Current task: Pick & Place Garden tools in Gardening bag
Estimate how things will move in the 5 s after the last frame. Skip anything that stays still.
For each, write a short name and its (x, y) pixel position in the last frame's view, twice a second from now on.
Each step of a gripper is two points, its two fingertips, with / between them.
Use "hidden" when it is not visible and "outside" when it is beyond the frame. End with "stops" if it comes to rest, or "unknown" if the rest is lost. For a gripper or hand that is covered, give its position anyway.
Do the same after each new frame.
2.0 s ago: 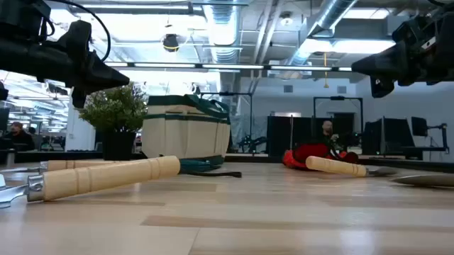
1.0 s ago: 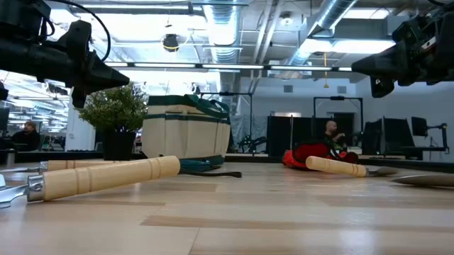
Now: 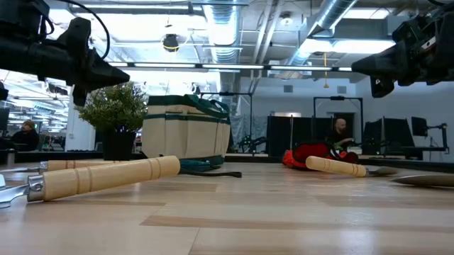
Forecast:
red and black glove: (328, 154) (328, 154) (328, 154) (328, 154) (328, 154) (328, 154) (325, 145) (320, 121) (251, 60) (189, 43) (176, 66)
left gripper: (130, 76)/(130, 79) (133, 64)/(131, 67) (126, 33)/(126, 35) (126, 25)/(126, 29) (126, 18)/(126, 22) stops
right gripper: (351, 65)/(352, 69) (351, 64)/(352, 68) (350, 40)/(350, 44) (348, 72)/(354, 74) (346, 103)/(358, 104) (338, 140)/(363, 144) (333, 146)/(353, 147) (323, 114)/(330, 113) (256, 53)/(260, 55) (194, 41)/(198, 44) (182, 71)/(186, 73)

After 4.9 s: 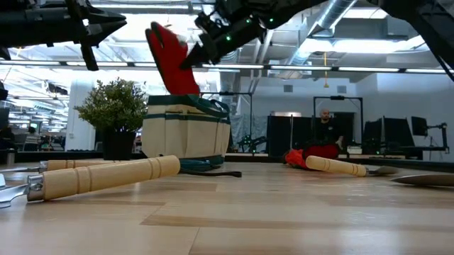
red and black glove: (174, 62) (186, 82) (185, 94) (192, 103) hidden hidden hidden hidden hidden hidden hidden
beige and green gardening bag: (186, 131) (187, 131) (193, 131) (205, 131) (211, 132) stops
right gripper: (179, 66)/(182, 68) (196, 91)/(199, 93) (202, 105)/(206, 107) (213, 112)/(218, 113) (211, 100)/(215, 100) (196, 99)/(201, 100) (204, 119)/(209, 120) (207, 81)/(211, 83) (282, 87)/(300, 86) (285, 115)/(307, 115) (288, 143)/(314, 143)

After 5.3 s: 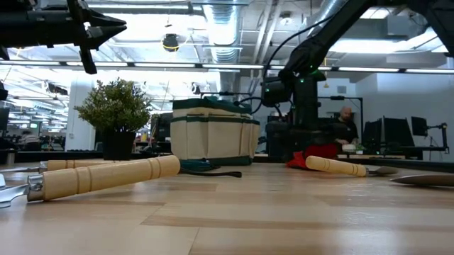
red and black glove: (311, 157) (309, 153) (274, 72) (222, 59) (216, 69) (211, 79) (207, 86) hidden hidden hidden hidden
right gripper: (290, 160)/(319, 160) (303, 156)/(310, 156) (273, 69)/(278, 70) (216, 51)/(219, 55) (215, 68)/(219, 71) (214, 85)/(219, 87) (215, 94)/(219, 96) (217, 91)/(221, 93) (220, 89)/(223, 90) (212, 90)/(216, 92) (217, 111)/(221, 112)

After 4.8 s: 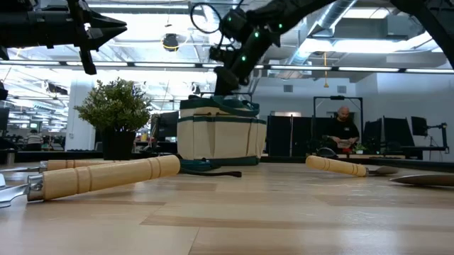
wooden-handled trowel: (350, 167) (350, 167) (350, 167) (350, 167) (350, 167) (350, 167) (350, 167) (350, 167) (350, 167) (350, 167) (345, 155)
left gripper: (127, 23)/(128, 29) (127, 23)/(128, 29) (127, 23)/(128, 29) (127, 23)/(128, 29) (133, 25)/(133, 31) (147, 29)/(147, 35) (181, 31)/(181, 35) (162, 58)/(161, 61) (156, 60)/(153, 72) (157, 55)/(151, 77) (157, 56)/(152, 76)
right gripper: (213, 103)/(217, 105) (223, 122)/(228, 123) (218, 114)/(222, 115) (205, 115)/(209, 116) (223, 104)/(227, 105) (264, 43)/(267, 44) (340, 54)/(343, 55) (398, 90)/(410, 85) (374, 126)/(394, 123) (331, 162)/(359, 164) (330, 161)/(349, 164)

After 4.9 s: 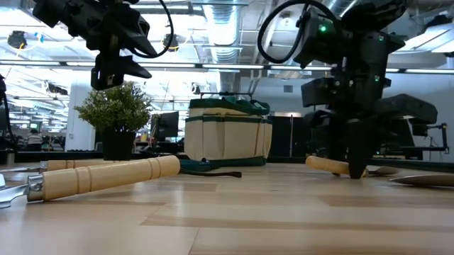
wooden-handled trowel: (350, 167) (322, 105) hidden hidden hidden (268, 2) (270, 4) (240, 40) (221, 80) (226, 99) (223, 92)
left gripper: (157, 55)/(152, 76) (157, 57)/(153, 74) (159, 60)/(155, 74) (160, 62)/(156, 75) (161, 62)/(157, 76) (162, 62)/(157, 75) (163, 62)/(159, 75) stops
right gripper: (337, 176)/(355, 178) (302, 104)/(324, 108) outside outside outside (263, 1)/(270, 4) outside outside (210, 69)/(213, 72) (214, 91)/(217, 94) (211, 81)/(214, 84)

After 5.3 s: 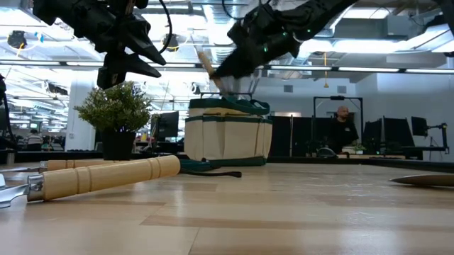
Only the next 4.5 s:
wooden-handled trowel: (221, 87) (219, 72) (222, 107) hidden hidden hidden hidden hidden hidden hidden
left gripper: (166, 64)/(161, 76) (166, 64)/(161, 76) (166, 64)/(161, 76) (166, 64)/(161, 76) (166, 64)/(161, 76) (168, 64)/(163, 76) (171, 64)/(166, 75) (170, 27)/(167, 40) (156, 6)/(155, 18) (156, 11)/(155, 23)
right gripper: (209, 75)/(212, 79) (208, 59)/(211, 62) (211, 97)/(214, 100) (221, 109)/(231, 113) (219, 100)/(226, 103) (260, 82)/(265, 83) (333, 64)/(337, 64) (409, 90)/(414, 92) (452, 123)/(453, 125) (453, 128)/(453, 133)

